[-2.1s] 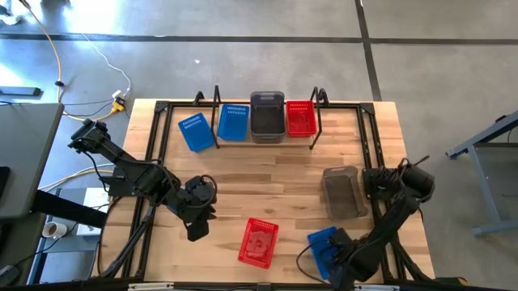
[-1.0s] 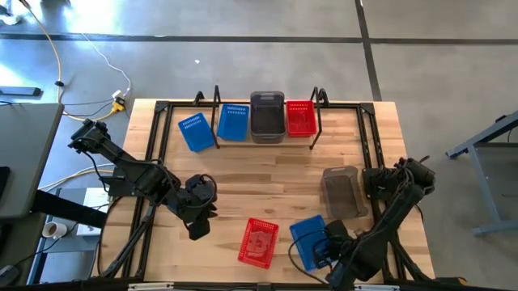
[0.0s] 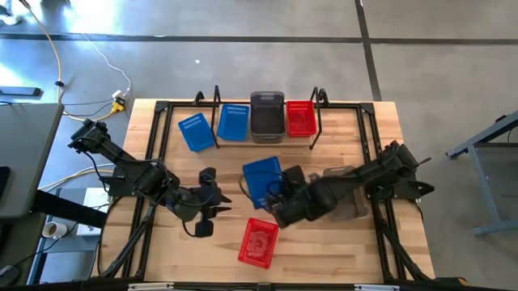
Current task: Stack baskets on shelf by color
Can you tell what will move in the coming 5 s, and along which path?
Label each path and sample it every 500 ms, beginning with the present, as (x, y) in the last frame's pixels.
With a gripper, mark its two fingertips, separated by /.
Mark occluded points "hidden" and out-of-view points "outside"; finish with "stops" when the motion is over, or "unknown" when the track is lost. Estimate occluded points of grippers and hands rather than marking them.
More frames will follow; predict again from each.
blue plastic basket: (265, 182) (253, 162) (247, 151) (245, 144) (245, 138) (245, 137) (242, 137) (241, 136) (237, 132) (231, 127) (226, 121)
robot's left gripper: (231, 203)/(231, 209) (235, 191)/(236, 196) (239, 178)/(239, 183) (239, 169)/(239, 174) (242, 162)/(243, 166) (244, 162)/(244, 167) (243, 156)/(244, 161) (243, 159)/(243, 159) (242, 159)/(242, 159) (239, 154)/(239, 154) (229, 144)/(229, 144)
robot's right gripper: (281, 184)/(281, 184) (267, 164)/(267, 164) (261, 154)/(261, 154) (259, 148)/(259, 148) (258, 145)/(258, 145) (260, 142)/(260, 142) (257, 143)/(257, 143) (257, 143)/(257, 143) (255, 144)/(255, 144) (251, 140)/(256, 137) (263, 125)/(269, 121)

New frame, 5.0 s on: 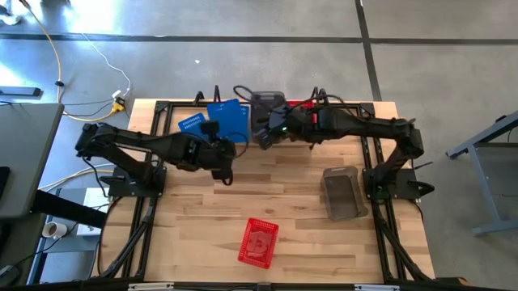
robot's left gripper: (229, 144)/(229, 144) (230, 140)/(230, 140) (230, 133)/(230, 133) (230, 131)/(230, 131) (229, 130)/(229, 130) (230, 129)/(230, 129) (230, 128)/(230, 131) (229, 125)/(229, 131) (227, 131)/(227, 137) (219, 142)/(221, 149) (218, 159)/(219, 165)
robot's right gripper: (263, 125)/(269, 121) (277, 110)/(283, 106) (283, 106)/(289, 101) (287, 100)/(292, 95) (287, 100)/(292, 95) (287, 100)/(293, 95) (287, 100)/(293, 95) (285, 103)/(291, 98) (298, 126)/(303, 120) (311, 161)/(316, 156) (327, 183)/(332, 179)

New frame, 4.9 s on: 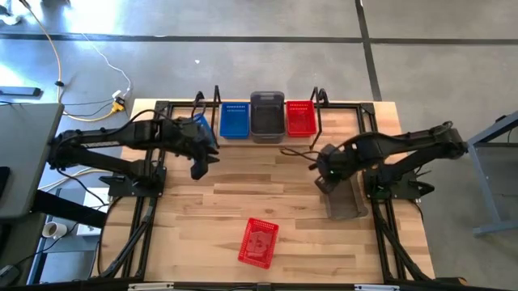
red plastic basket: (258, 242) (258, 242) (258, 242) (258, 242) (258, 242) (258, 242) (257, 242) (255, 242) (261, 234) (271, 220) (278, 200)
robot's left gripper: (218, 154)/(219, 160) (220, 181)/(219, 188) (230, 200)/(229, 207) (238, 207)/(238, 213) (240, 228)/(240, 236) (243, 231)/(244, 238) (242, 232)/(245, 238) (243, 229)/(247, 234) (245, 230)/(246, 231) (258, 219)/(258, 219) (271, 186)/(272, 186)
robot's right gripper: (324, 180)/(329, 175) (329, 195)/(334, 191) (318, 197)/(324, 193) (313, 198)/(318, 194) (308, 192)/(312, 187) (308, 190)/(312, 185) (307, 190)/(312, 185) (307, 190)/(312, 185) (307, 190)/(311, 185) (303, 200)/(305, 194) (300, 208)/(299, 200)

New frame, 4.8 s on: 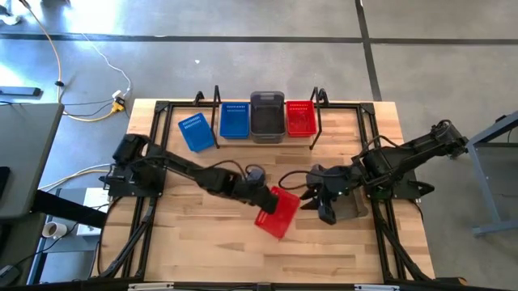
red plastic basket: (278, 212) (278, 183) (277, 169) (277, 169) (278, 169) (279, 172) (282, 180) (287, 182) (297, 154) (307, 122) (307, 108)
robot's left gripper: (271, 200)/(271, 201) (268, 169)/(268, 169) (265, 159)/(265, 159) (266, 160)/(266, 160) (266, 160)/(266, 160) (265, 164)/(268, 165) (265, 166)/(270, 170) (261, 147)/(264, 152) (249, 136)/(251, 142) (244, 132)/(247, 138) (242, 121)/(245, 127)
robot's right gripper: (301, 208)/(301, 200) (296, 208)/(293, 200) (283, 203)/(281, 194) (276, 194)/(276, 186) (278, 193)/(278, 190) (279, 194)/(279, 194) (285, 199)/(285, 199) (288, 201)/(288, 201) (294, 177)/(294, 177) (307, 141)/(307, 141) (310, 124)/(310, 124)

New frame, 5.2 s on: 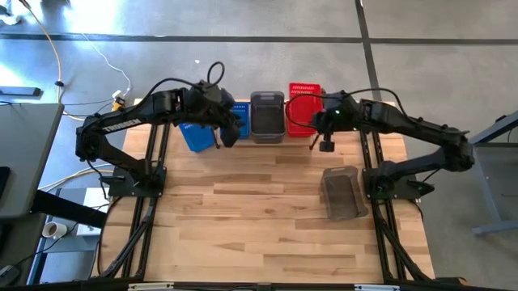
red plastic basket: (304, 107) (300, 112) (299, 111) (301, 111) (300, 114) (302, 114) stops
robot's left gripper: (241, 118)/(244, 124) (239, 114)/(243, 119) (237, 110)/(241, 116) (236, 108)/(240, 113) (236, 108)/(240, 113) (236, 108)/(240, 113) (236, 108)/(240, 113) (236, 108)/(240, 113) (236, 107)/(240, 112) (227, 116)/(231, 121) (213, 132)/(217, 138)
robot's right gripper: (308, 125)/(308, 125) (305, 128)/(305, 128) (302, 125)/(302, 125) (301, 125)/(301, 125) (303, 129)/(303, 129) (305, 128)/(305, 128) (305, 128)/(305, 128) (306, 128)/(306, 126) (307, 130)/(308, 125) (307, 128)/(308, 124) (306, 135)/(308, 131)

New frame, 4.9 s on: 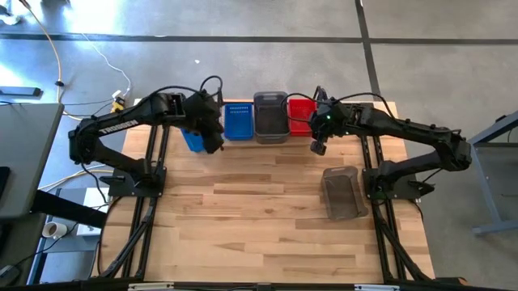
gray translucent basket: (344, 192) (344, 192) (344, 192) (344, 192) (344, 192) (343, 194) (341, 196) (331, 186) (310, 158) (288, 129) (275, 112)
robot's left gripper: (216, 129)/(219, 135) (206, 142)/(209, 148) (207, 147)/(210, 152) (208, 156)/(211, 162) (215, 161)/(218, 167) (215, 162)/(218, 168) (215, 161)/(218, 166) (215, 160)/(218, 166) (215, 160)/(218, 166) (215, 153)/(218, 158) (214, 146)/(218, 151)
robot's right gripper: (306, 132)/(308, 128) (314, 164)/(315, 161) (330, 197)/(331, 193) (344, 212)/(344, 204) (351, 225)/(350, 216) (350, 225)/(350, 217) (349, 222)/(349, 222) (333, 223)/(333, 223) (305, 205)/(305, 205) (281, 171)/(281, 171) (279, 137)/(279, 137)

